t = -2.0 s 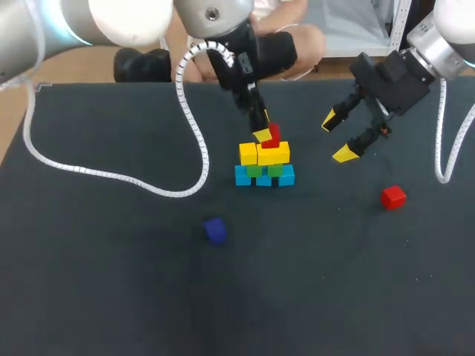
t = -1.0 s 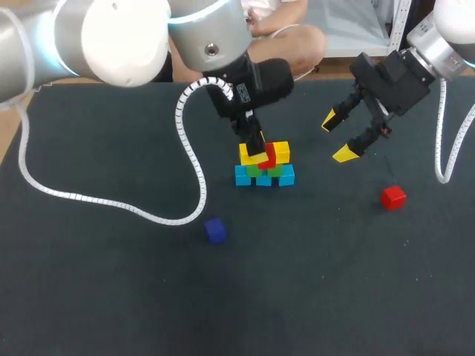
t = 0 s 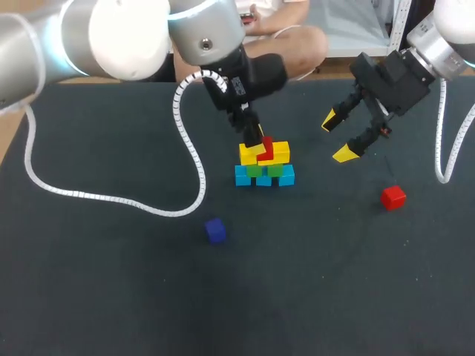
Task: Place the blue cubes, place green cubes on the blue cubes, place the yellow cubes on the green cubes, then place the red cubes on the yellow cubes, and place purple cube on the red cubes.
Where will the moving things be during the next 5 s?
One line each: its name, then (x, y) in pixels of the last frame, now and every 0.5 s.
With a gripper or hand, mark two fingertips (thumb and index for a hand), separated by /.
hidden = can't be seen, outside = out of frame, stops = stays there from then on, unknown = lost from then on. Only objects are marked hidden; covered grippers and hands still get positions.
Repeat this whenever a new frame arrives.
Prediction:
robot's left gripper: (259, 140)/(260, 151) (258, 139)/(259, 150) (259, 136)/(260, 146) (258, 138)/(259, 148) (256, 138)/(256, 147) stops

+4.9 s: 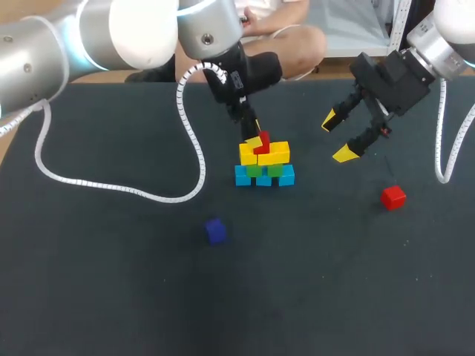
robot's left gripper: (256, 135)/(257, 144) (256, 133)/(257, 144) (256, 124)/(258, 141) (255, 110)/(258, 141) (237, 120)/(243, 154) (228, 125)/(233, 162) (227, 123)/(229, 158) stops
robot's right gripper: (335, 158)/(325, 130) (335, 158)/(325, 130) (335, 158)/(325, 130) (335, 158)/(325, 130) (335, 158)/(325, 130) (335, 158)/(325, 130) (335, 158)/(325, 130) (335, 158)/(325, 130) (360, 158)/(346, 128) (406, 194)/(392, 161) (431, 211)/(412, 172)

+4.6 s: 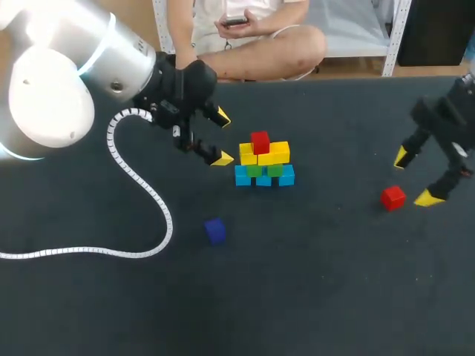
red cube: (393, 198) (393, 198) (393, 198) (393, 199) (393, 200) (393, 201) (394, 203) (394, 203) (394, 203) (394, 203) (384, 192)
hand on the left: (202, 73)/(194, 85) (205, 72)/(199, 84) (207, 71)/(203, 83) (215, 67)/(214, 81) (224, 62)/(227, 79) (232, 56)/(240, 77) (230, 63)/(240, 81) stops
robot's right gripper: (416, 201)/(398, 166) (429, 215)/(410, 176) (421, 213)/(400, 177) (412, 213)/(390, 180) (411, 215)/(391, 181) (403, 211)/(390, 189) (402, 211)/(390, 192) (410, 219)/(393, 185) (406, 220)/(390, 187) (400, 208)/(394, 195) (392, 201)/(388, 190)

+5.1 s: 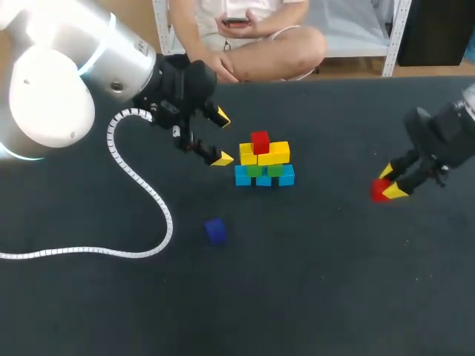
red cube: (381, 190) (353, 166) (327, 146) (316, 147) (305, 148) (295, 149) (286, 149) (285, 148) (282, 145) (281, 143) (278, 142)
robot's right gripper: (387, 195)/(384, 184) (356, 166)/(353, 155) (330, 149)/(327, 138) (323, 146)/(320, 134) (313, 154)/(310, 143) (296, 153)/(293, 142) (289, 154)/(287, 143) (289, 152)/(286, 142) (286, 150)/(283, 140) (285, 147)/(282, 137) (283, 146)/(280, 136)

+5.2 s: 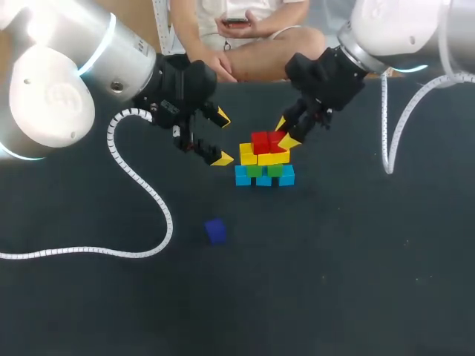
hand on the left: (230, 65)/(237, 81) (230, 65)/(237, 81) (226, 24)/(235, 48) (231, 9)/(237, 32) stops
robot's left gripper: (226, 125)/(229, 160) (226, 125)/(229, 160) (226, 125)/(229, 160) (226, 125)/(229, 160) (226, 125)/(229, 160) (226, 125)/(229, 160) (226, 125)/(229, 160) (226, 125)/(229, 160) (226, 124)/(229, 159) (205, 153)/(215, 187) (208, 203)/(228, 237)
robot's right gripper: (282, 146)/(279, 137) (281, 144)/(278, 135) (280, 145)/(277, 136) (280, 146)/(277, 137) (283, 152)/(276, 127) (295, 140)/(289, 112) (317, 137)/(314, 109) (328, 138)/(326, 112) stops

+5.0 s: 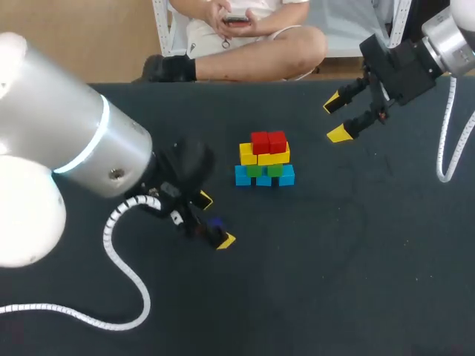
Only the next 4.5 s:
robot's left gripper: (208, 203)/(228, 237) (202, 226)/(223, 261) (204, 220)/(220, 253) (206, 220)/(223, 251) (204, 216)/(219, 248) (205, 216)/(219, 247) (209, 211)/(221, 242) (208, 214)/(221, 245) (206, 217)/(218, 245) (209, 225)/(214, 236)

